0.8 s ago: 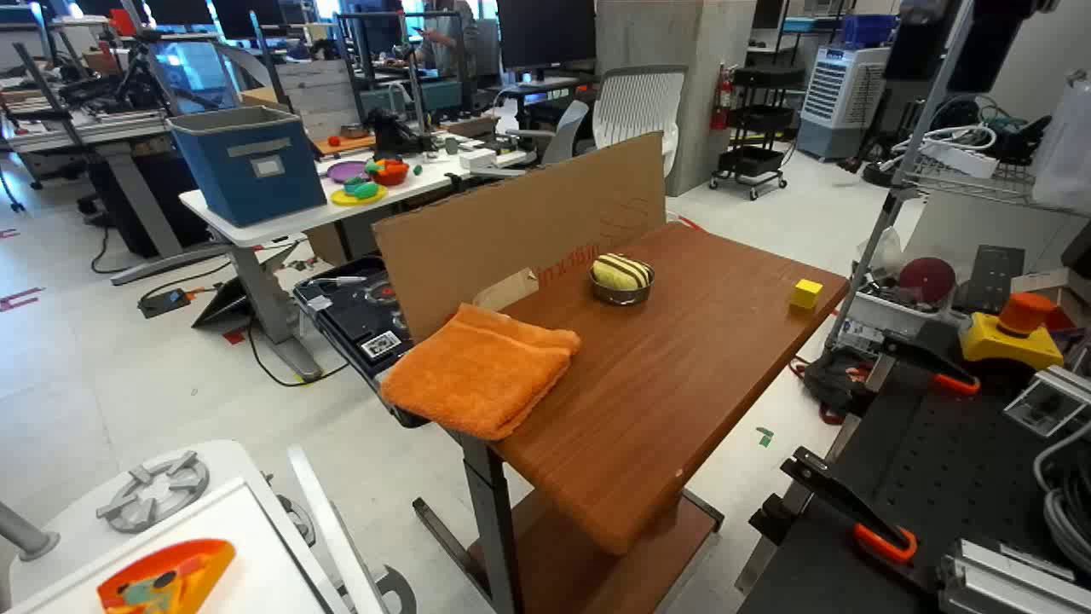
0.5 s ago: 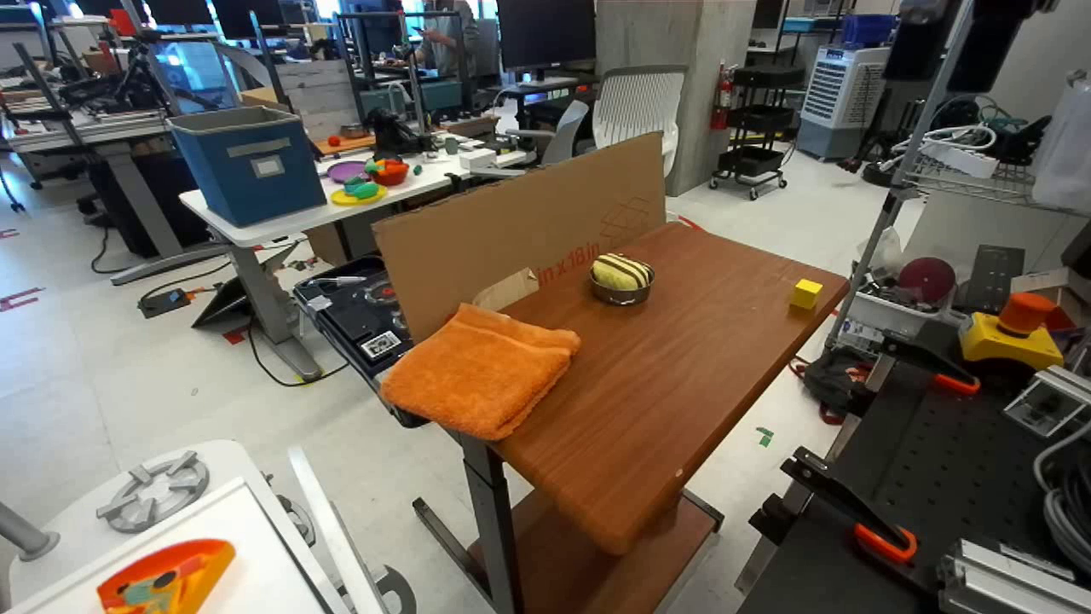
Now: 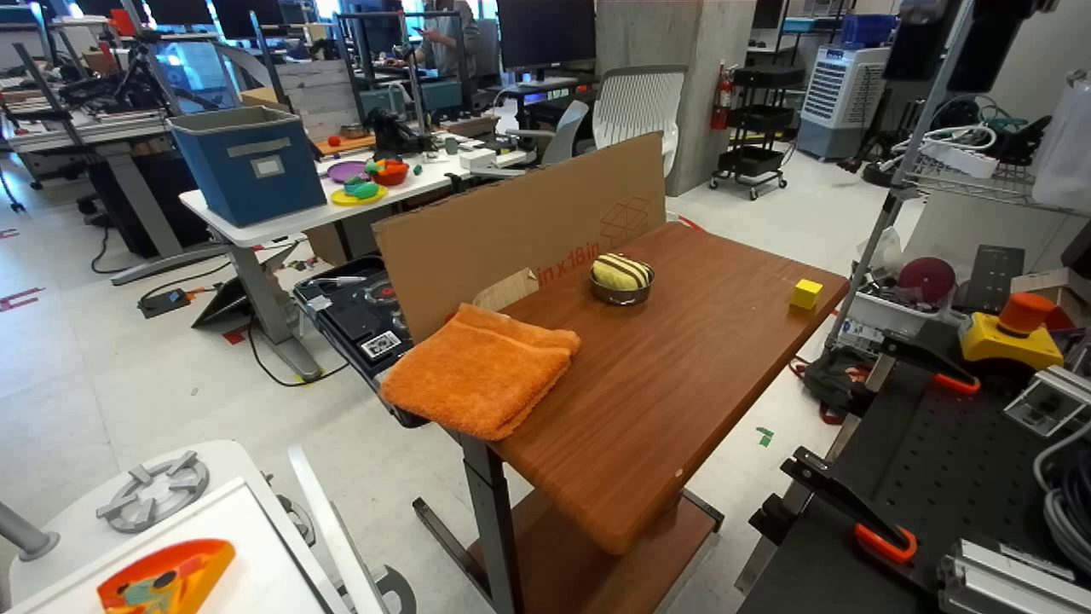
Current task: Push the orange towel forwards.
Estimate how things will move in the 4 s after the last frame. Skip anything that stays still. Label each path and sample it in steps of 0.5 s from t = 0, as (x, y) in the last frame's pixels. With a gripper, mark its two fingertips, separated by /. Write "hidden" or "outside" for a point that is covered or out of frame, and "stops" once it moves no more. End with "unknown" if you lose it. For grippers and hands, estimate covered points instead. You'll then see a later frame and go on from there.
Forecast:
orange towel: (481, 370) (481, 370) (481, 370) (481, 370) (506, 383) (533, 397) (558, 409) (578, 404) (598, 399)
robot gripper: (905, 78)/(968, 90) (779, 158)/(845, 151) (629, 237)/(695, 215) (477, 315)/(544, 279) (495, 356)/(553, 317) (526, 395)/(574, 353) (554, 425)/(594, 380) (565, 404)/(611, 354) (577, 383)/(628, 328)

